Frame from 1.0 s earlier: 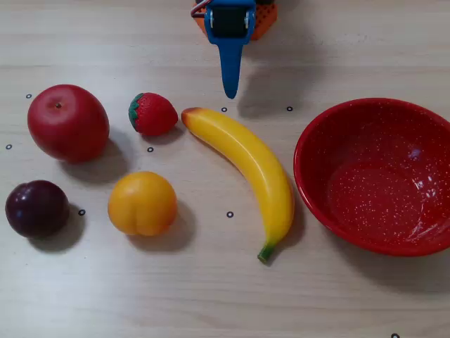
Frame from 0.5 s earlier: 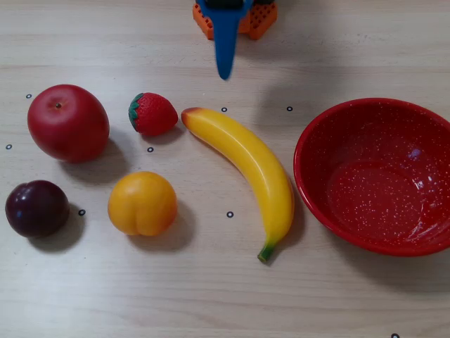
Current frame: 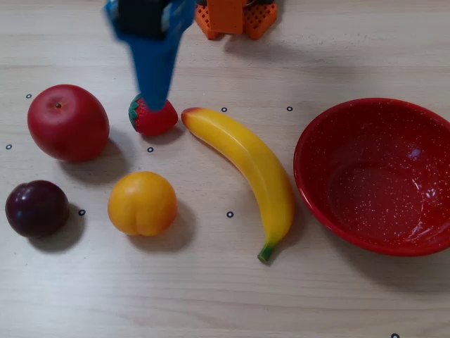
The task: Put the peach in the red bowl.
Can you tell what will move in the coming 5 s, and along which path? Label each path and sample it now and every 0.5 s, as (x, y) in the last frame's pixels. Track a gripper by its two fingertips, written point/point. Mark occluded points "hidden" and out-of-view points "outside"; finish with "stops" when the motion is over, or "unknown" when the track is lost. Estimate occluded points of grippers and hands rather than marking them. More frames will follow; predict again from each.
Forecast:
yellow-orange peach: (142, 204) (142, 204) (142, 205) (141, 211) (138, 219) (140, 213) (139, 213) (146, 196) (181, 118) (259, 87) (379, 130)
blue robot gripper: (156, 108)/(163, 93) (112, 215)/(148, 155) (131, 243)/(150, 178) (139, 263)/(154, 187) (131, 267)/(152, 190) (131, 260)/(152, 183) (128, 260)/(150, 184) (128, 238)/(151, 165) (162, 148)/(181, 80) (251, 116)/(250, 53) (393, 165)/(356, 105)

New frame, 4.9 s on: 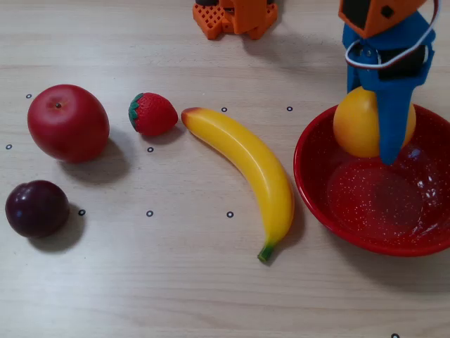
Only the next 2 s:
yellow-orange peach: (375, 120) (394, 171) (379, 161) (394, 157) (392, 152)
blue robot gripper: (388, 162)/(354, 100) (412, 180)/(364, 124) (326, 77)/(314, 25) (249, 83)/(247, 54) (214, 94)/(216, 75)

